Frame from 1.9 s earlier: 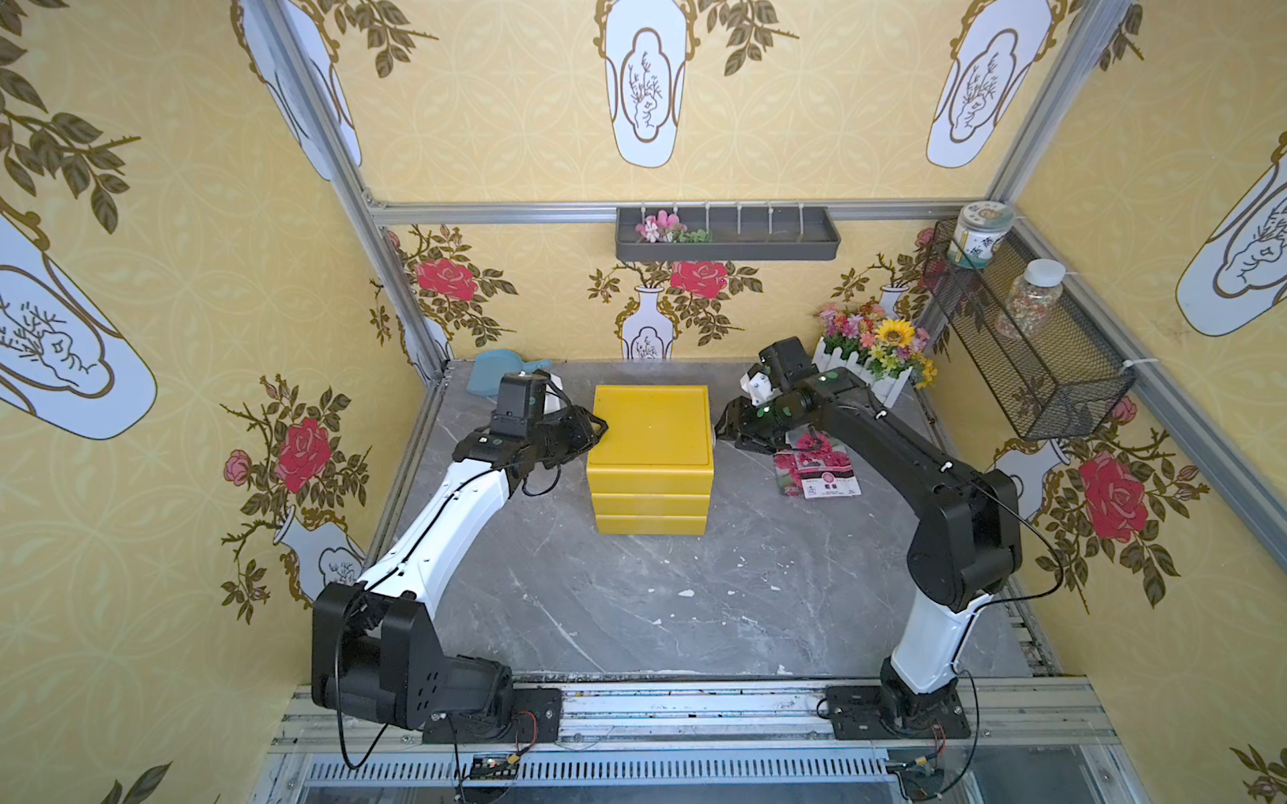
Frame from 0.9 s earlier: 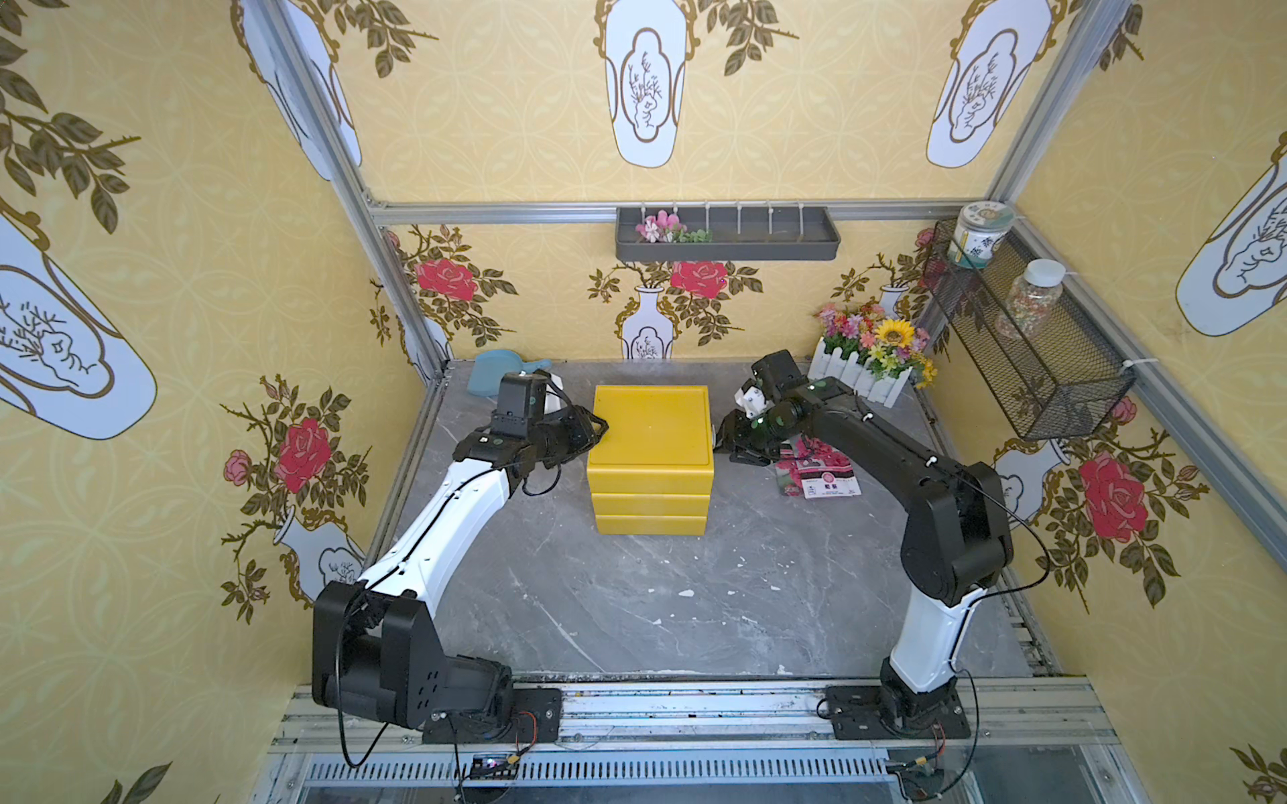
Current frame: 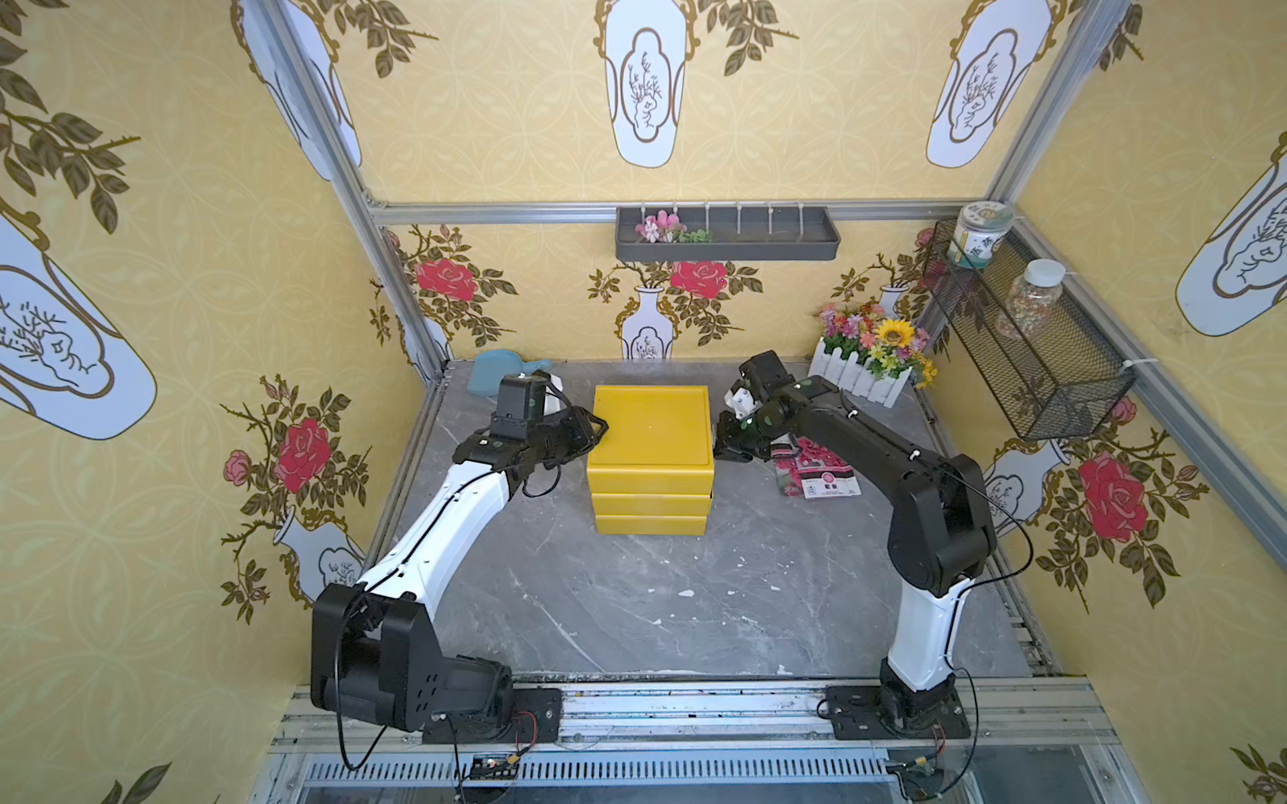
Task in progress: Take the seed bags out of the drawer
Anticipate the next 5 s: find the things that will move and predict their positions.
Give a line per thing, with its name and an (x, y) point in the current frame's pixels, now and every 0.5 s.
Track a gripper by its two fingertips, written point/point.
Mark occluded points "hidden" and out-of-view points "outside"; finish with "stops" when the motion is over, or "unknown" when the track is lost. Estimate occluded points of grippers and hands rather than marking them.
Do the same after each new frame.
yellow middle drawer: (654, 462) (692, 462) (724, 460) stops
seed bag with orange flowers: hidden (706, 462) (736, 462) (736, 462) (736, 462) (736, 462) (736, 462) (729, 461) (732, 453) (744, 441) (788, 412)
seed bag with orange flowers: hidden (706, 462) (738, 462) stops
robot's right gripper: (713, 454)/(716, 455) (748, 453)/(750, 453) (776, 451)/(778, 451) (774, 441)/(792, 446) (766, 421)/(785, 426) (724, 449)/(740, 454) (717, 458)/(731, 463) (721, 460)/(722, 460) (738, 445)/(740, 446) (766, 428)/(768, 428) (805, 399)/(806, 400)

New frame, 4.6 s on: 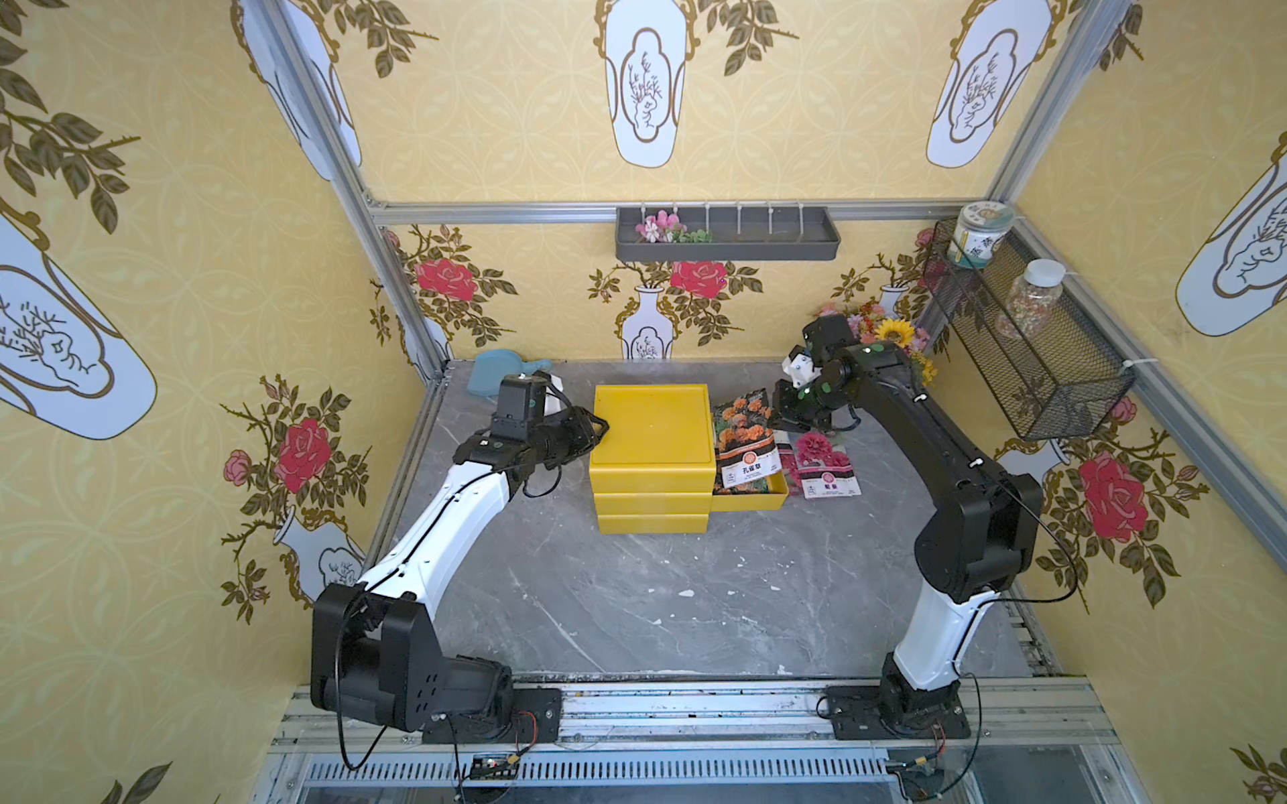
seed bag with orange flowers: (746, 438) (798, 406) (805, 436) (807, 456) stops
robot's right gripper: (770, 424)/(771, 425) (822, 395)/(824, 395) (853, 429)/(855, 429) (819, 437)/(821, 438) (838, 432)/(861, 436) (783, 420)/(791, 421) (743, 454)/(745, 455) (740, 466)/(741, 466) (714, 465)/(717, 465) (718, 448)/(731, 452) (724, 462)/(741, 466)

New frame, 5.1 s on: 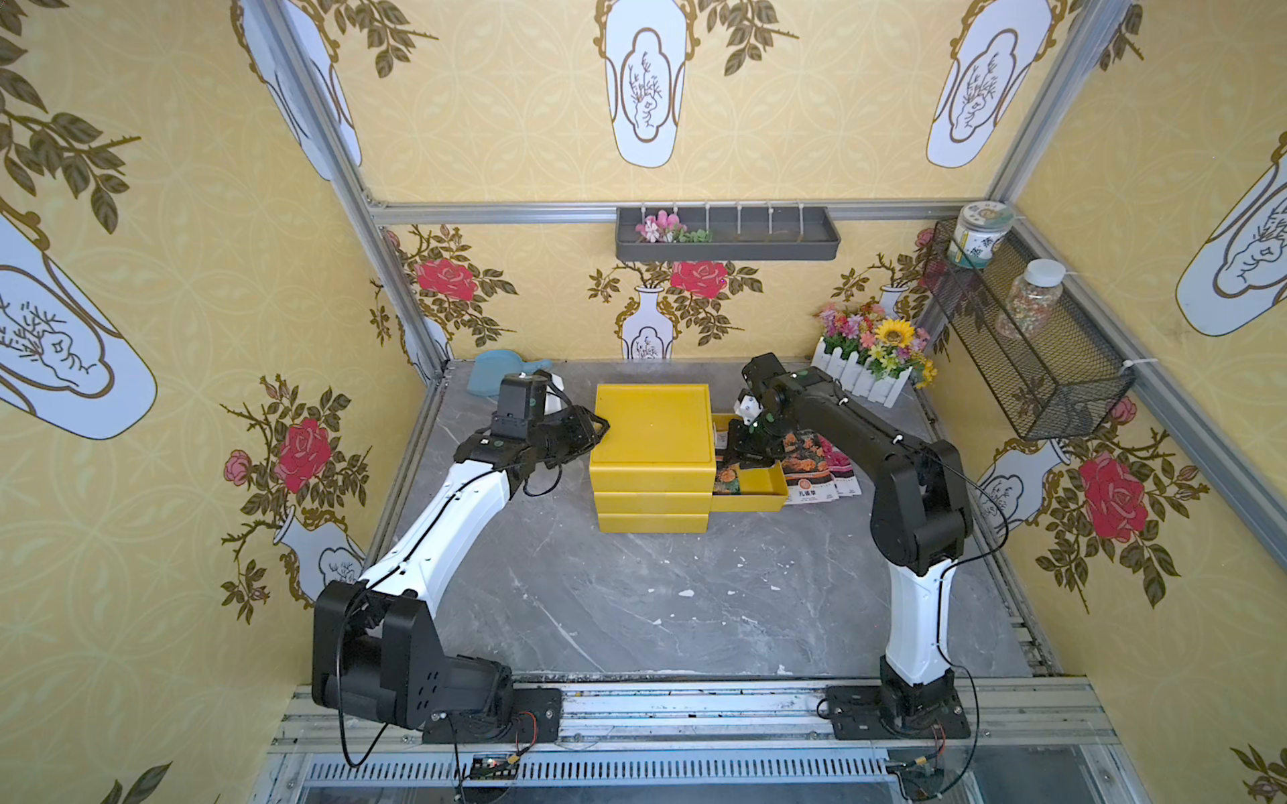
seed bag with orange flowers: (718, 462) (729, 458) (741, 453) (752, 448) (801, 430) (831, 438) (819, 454) (816, 464) stops
robot's right gripper: (724, 464)/(740, 467) (717, 461)/(721, 462) (733, 446)/(734, 447) (769, 431)/(771, 431) (825, 412)/(826, 412) (859, 418)/(861, 418) (832, 431)/(833, 431) (835, 439)/(839, 439) (836, 433)/(863, 431) (805, 451)/(834, 456) (781, 460)/(809, 466)

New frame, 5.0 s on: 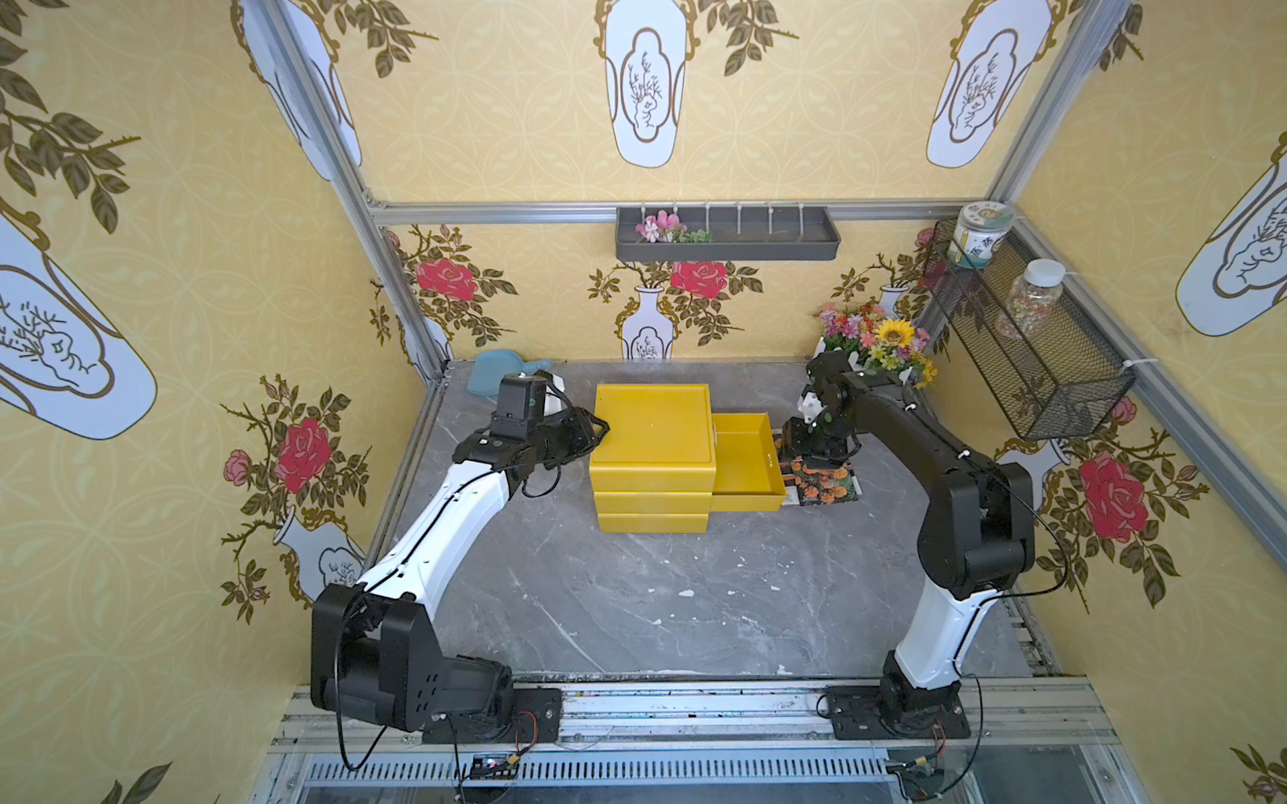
yellow middle drawer: (722, 460) (687, 461) (652, 462) stops
yellow bottom drawer: (651, 484) (650, 484) (648, 484) (647, 484) (647, 484) (648, 484) (662, 484) (698, 483) (728, 479) stops
orange and white seed bag: hidden hidden hidden hidden hidden hidden hidden (712, 485) (738, 482) stops
robot's right gripper: (779, 460)/(807, 466) (739, 463)/(766, 470) (706, 464)/(730, 474) (716, 471)/(739, 480) (705, 479)/(726, 488) (701, 478)/(717, 486) (716, 478)/(720, 479) (763, 476)/(765, 477) (775, 469)/(785, 472) (780, 450)/(797, 455) (738, 459)/(754, 464)

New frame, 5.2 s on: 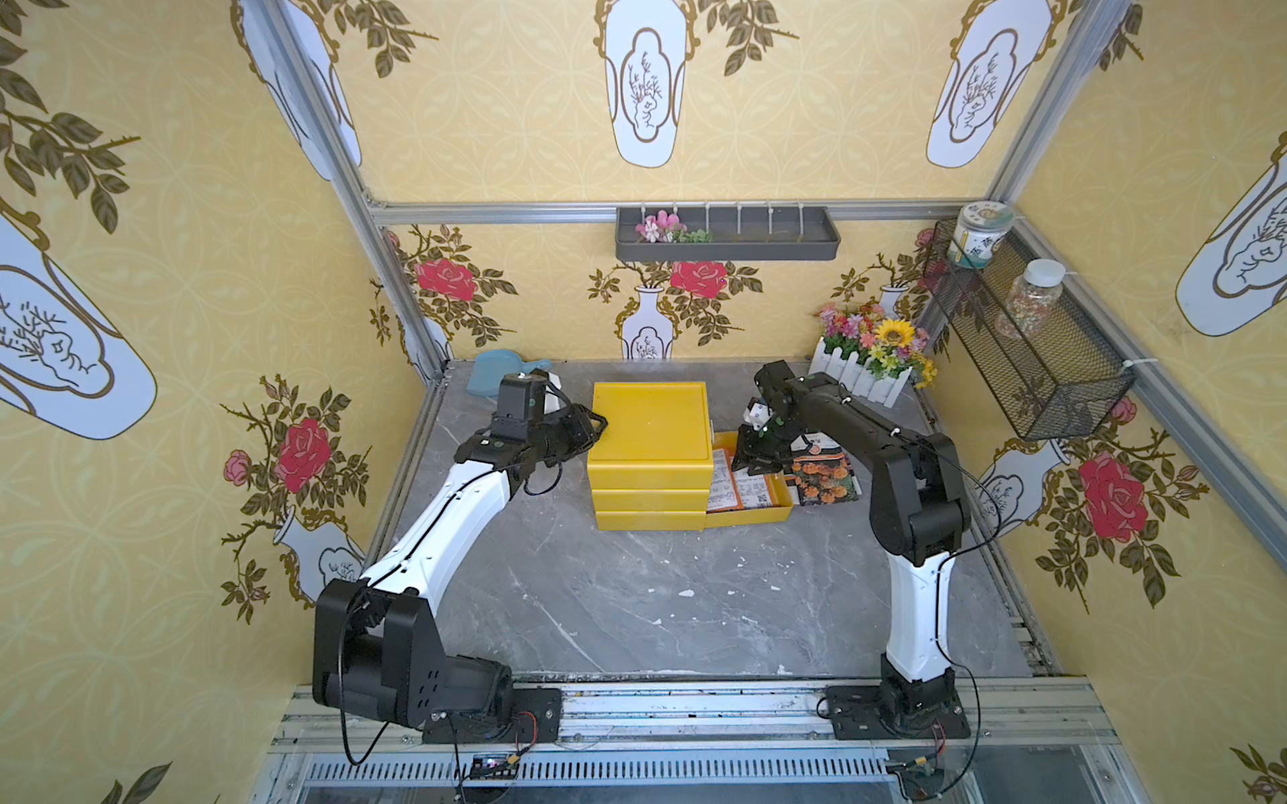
orange and white seed bag: (714, 480) (714, 479) (719, 472) (738, 454) (788, 430) (827, 444) (830, 459) (829, 467) stops
robot's right gripper: (732, 469)/(748, 474) (724, 486)/(734, 489) (728, 479)/(730, 479) (756, 459)/(758, 459) (798, 429)/(799, 430) (852, 439)/(853, 439) (847, 459)/(848, 459) (852, 459)/(872, 466) (809, 444)/(819, 446) (755, 463)/(762, 464) (742, 474)/(749, 475)

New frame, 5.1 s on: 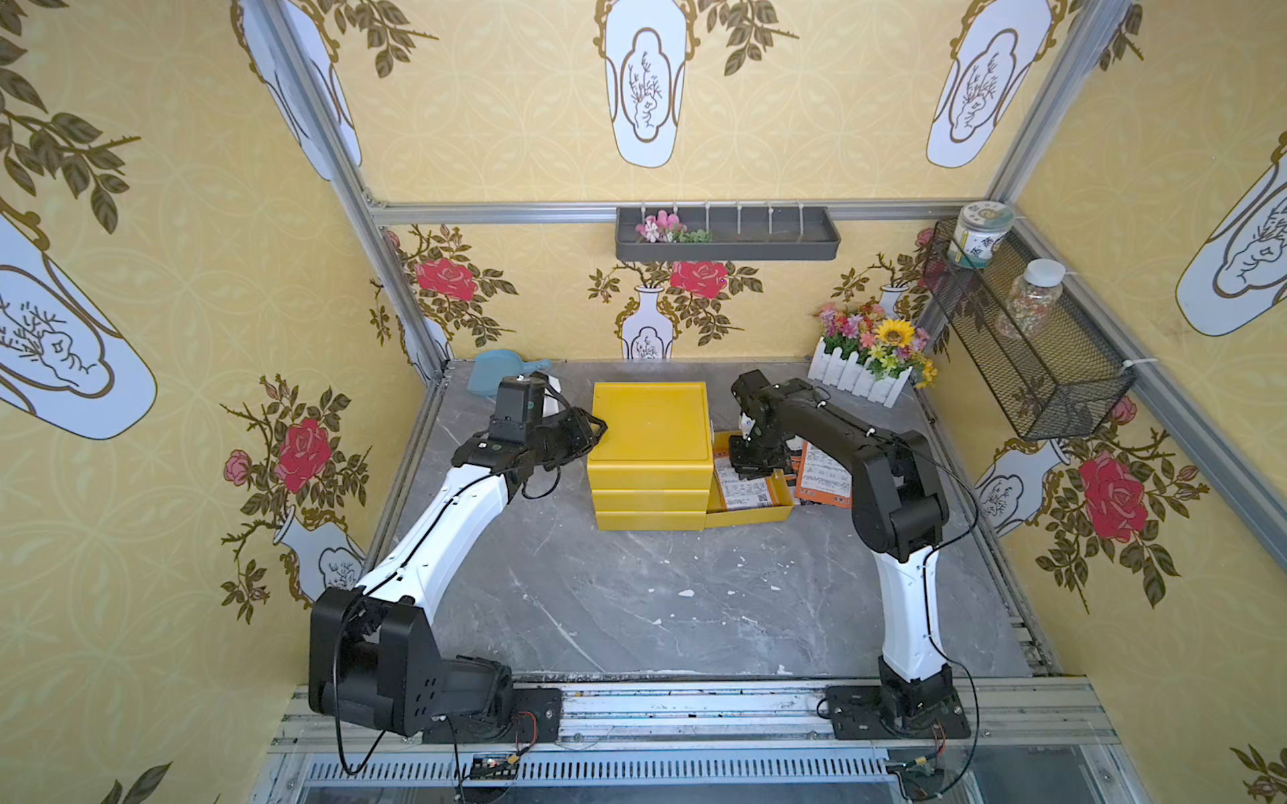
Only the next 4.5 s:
orange and white seed bag: (742, 480) (738, 480) (734, 480) (733, 480) (724, 480) stops
robot's right gripper: (740, 477)/(748, 478) (730, 487)/(738, 487) (724, 480)/(731, 482) (728, 480)/(736, 481) (713, 476)/(721, 479) (733, 474)/(749, 479) (731, 473)/(751, 477) (729, 475)/(743, 478) (721, 477)/(724, 478) (732, 463)/(733, 464)

